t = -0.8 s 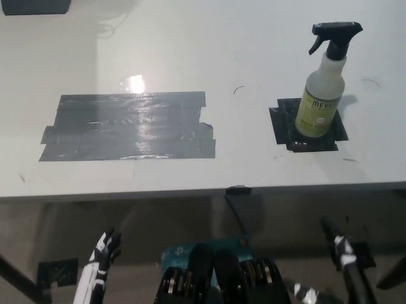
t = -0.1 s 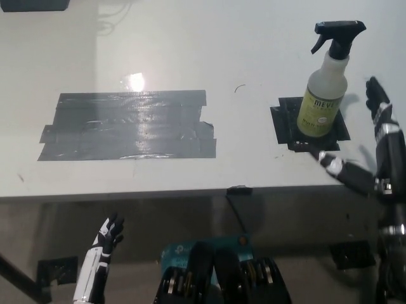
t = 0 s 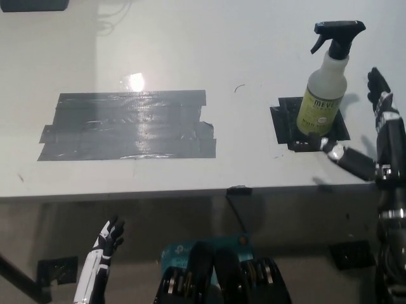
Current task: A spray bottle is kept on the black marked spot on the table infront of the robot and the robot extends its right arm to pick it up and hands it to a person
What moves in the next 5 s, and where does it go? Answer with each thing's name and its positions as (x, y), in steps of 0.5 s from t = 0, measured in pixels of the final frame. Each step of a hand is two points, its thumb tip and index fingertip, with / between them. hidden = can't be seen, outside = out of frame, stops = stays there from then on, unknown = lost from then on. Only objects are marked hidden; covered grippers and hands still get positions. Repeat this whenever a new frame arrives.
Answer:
spray bottle with green label: (326, 83) (326, 83) (325, 81) (325, 78) (325, 75) (330, 71) (322, 53) (269, 44) (230, 61) (219, 61) (216, 38)
left robot hand: (120, 227)/(116, 217) (121, 228)/(117, 218) (122, 228)/(119, 218) (122, 227)/(119, 216) (122, 225)/(119, 214) (121, 220)/(119, 210) (121, 221)/(119, 210) (122, 220)/(120, 210) (124, 220)/(122, 209) (125, 219)/(124, 208) (127, 217)/(125, 207)
right robot hand: (310, 134)/(374, 68) (306, 108)/(365, 56) (299, 108)/(345, 62) (297, 95)/(343, 60) (298, 83)/(344, 59) (304, 74)/(352, 61) (295, 46)/(343, 30) (241, 36)/(285, 14) (203, 58)/(240, 28) (194, 61)/(229, 26) (192, 41)/(235, 3)

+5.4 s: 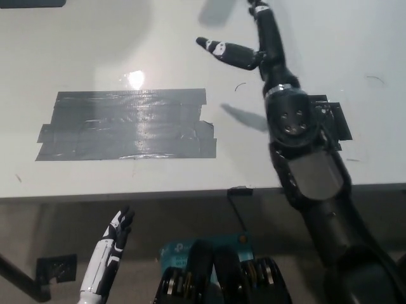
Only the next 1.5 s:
left robot hand: (129, 217)/(128, 206) (130, 219)/(128, 208) (129, 225)/(128, 215) (126, 237)/(124, 227)
right robot hand: (197, 40)/(249, 0) (259, 87)/(317, 12) (311, 248)/(351, 170) (285, 300)/(326, 237)

